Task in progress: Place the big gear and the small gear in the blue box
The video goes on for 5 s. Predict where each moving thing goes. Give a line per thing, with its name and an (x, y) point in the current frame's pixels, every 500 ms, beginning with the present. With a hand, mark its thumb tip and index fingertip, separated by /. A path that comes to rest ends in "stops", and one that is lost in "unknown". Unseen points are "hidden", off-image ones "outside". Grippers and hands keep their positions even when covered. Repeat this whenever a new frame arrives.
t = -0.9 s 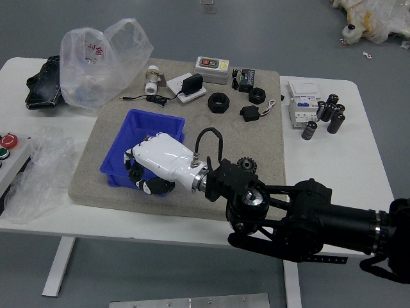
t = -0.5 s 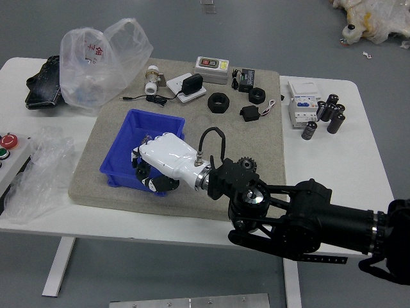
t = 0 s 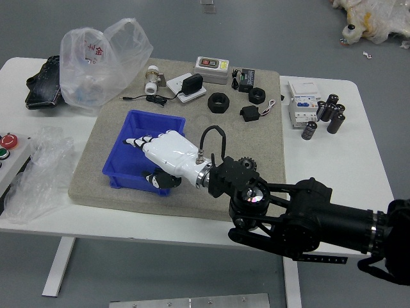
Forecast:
big black gear: (246, 167) (246, 167) (246, 167) (246, 167) (247, 166) (247, 166) (247, 166) (247, 166) (246, 160) (195, 135) (153, 147)
white and black robot hand: (142, 173)/(123, 142) (192, 145)/(185, 105) (228, 166)/(236, 123) (236, 173)/(247, 142) (242, 172)/(250, 156) (245, 156)/(245, 142) (241, 172)/(245, 141) (241, 180)/(245, 149) (244, 169)/(245, 148) (194, 147)/(192, 122) (159, 158)/(149, 129)

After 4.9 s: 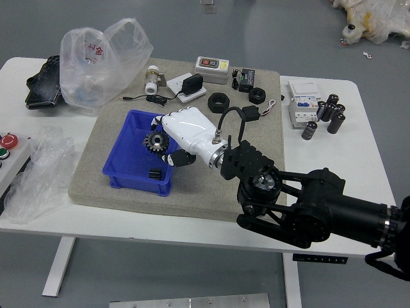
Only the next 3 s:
big black gear: (156, 142) (140, 167) (122, 171) stops
white and black robot hand: (161, 156)/(152, 129) (151, 168)/(136, 131) (167, 141)/(171, 83) (224, 124)/(243, 76) (297, 99)/(314, 78) (319, 103)/(331, 87) (319, 103)/(329, 92)

